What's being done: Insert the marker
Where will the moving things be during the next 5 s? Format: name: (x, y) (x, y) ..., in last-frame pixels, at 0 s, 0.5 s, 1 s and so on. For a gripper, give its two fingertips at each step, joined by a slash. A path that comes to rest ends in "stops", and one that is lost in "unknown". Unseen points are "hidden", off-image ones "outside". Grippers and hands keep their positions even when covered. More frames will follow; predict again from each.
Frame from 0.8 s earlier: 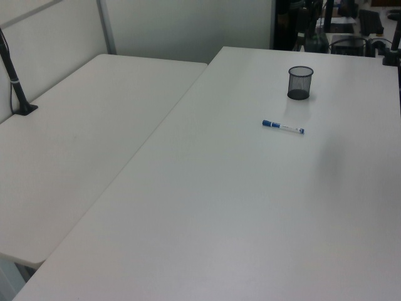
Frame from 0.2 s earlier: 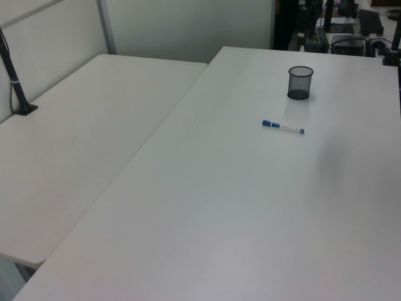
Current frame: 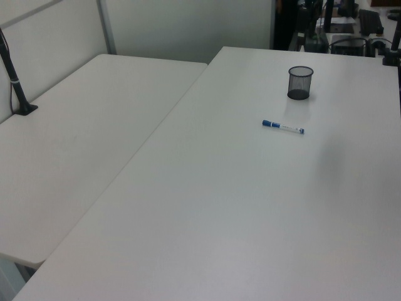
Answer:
blue and white marker: (283, 127) (283, 127) (283, 127) (283, 127) (283, 127) (283, 127) (282, 115) (281, 88) (286, 43) (293, 42) (295, 54)
gripper: (310, 33)/(301, 44) (310, 32)/(302, 43) (303, 44)/(300, 56) (290, 73)/(285, 87) (277, 99)/(269, 112) (274, 112)/(265, 123) (270, 121)/(268, 124) (267, 81)/(265, 84) (273, 31)/(271, 33) (283, 29)/(280, 32) (283, 43)/(281, 46)

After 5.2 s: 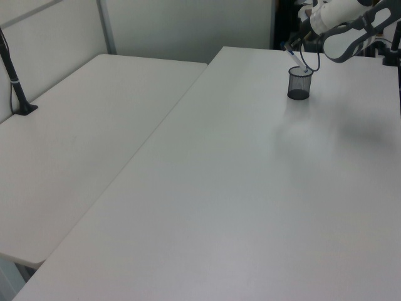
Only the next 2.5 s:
blue and white marker: (294, 58) (294, 66) (298, 76) stops
gripper: (284, 46)/(282, 49) (283, 54)/(281, 57) (288, 50)/(279, 59) (292, 37)/(279, 48) (297, 23)/(283, 32) (307, 31)/(295, 41)

